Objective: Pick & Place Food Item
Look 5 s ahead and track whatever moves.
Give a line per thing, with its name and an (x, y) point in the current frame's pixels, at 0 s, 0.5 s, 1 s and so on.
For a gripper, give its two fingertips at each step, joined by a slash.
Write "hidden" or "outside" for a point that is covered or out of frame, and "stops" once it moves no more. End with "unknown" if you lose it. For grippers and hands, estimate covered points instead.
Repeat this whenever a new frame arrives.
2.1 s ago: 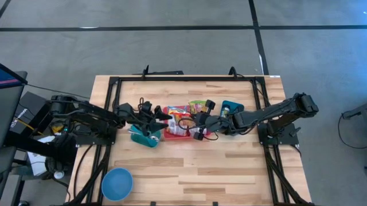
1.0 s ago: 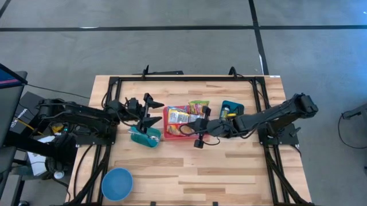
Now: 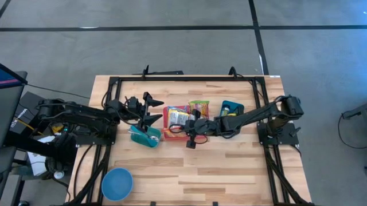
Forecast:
robot's left gripper: (164, 103)/(162, 115) (164, 103)/(162, 115) (164, 103)/(162, 115) (164, 103)/(162, 115) (164, 103)/(162, 115) (164, 103)/(162, 115) (164, 103)/(162, 115) (163, 97)/(164, 108) (159, 85)/(163, 93) (161, 90)/(163, 93) (165, 100)/(165, 100)
robot's right gripper: (179, 127)/(179, 127) (182, 124)/(182, 124) (185, 122)/(185, 122) (186, 121)/(186, 121) (186, 121)/(186, 121) (186, 123)/(187, 119) (188, 121)/(189, 116) (191, 110)/(193, 106) (194, 101)/(194, 101) (194, 101)/(194, 101) (187, 102)/(187, 102)

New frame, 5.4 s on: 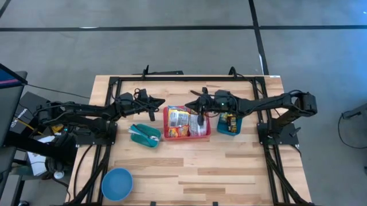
robot's left gripper: (165, 100)/(165, 100) (165, 100)/(165, 101) (158, 99)/(158, 99) (143, 95)/(143, 95) (135, 94)/(135, 95) (125, 95)/(126, 96) (123, 96)/(123, 96) (134, 100)/(134, 101) (142, 106)/(142, 106) (146, 109)/(146, 109) (148, 111)/(148, 112)
robot's right gripper: (185, 105)/(185, 105) (185, 111)/(185, 111) (201, 99)/(201, 99) (228, 93)/(228, 93) (248, 97)/(248, 97) (248, 100)/(248, 100) (248, 99)/(248, 99) (240, 105)/(240, 105) (232, 110)/(232, 110) (229, 114)/(229, 114) (229, 114)/(229, 114)

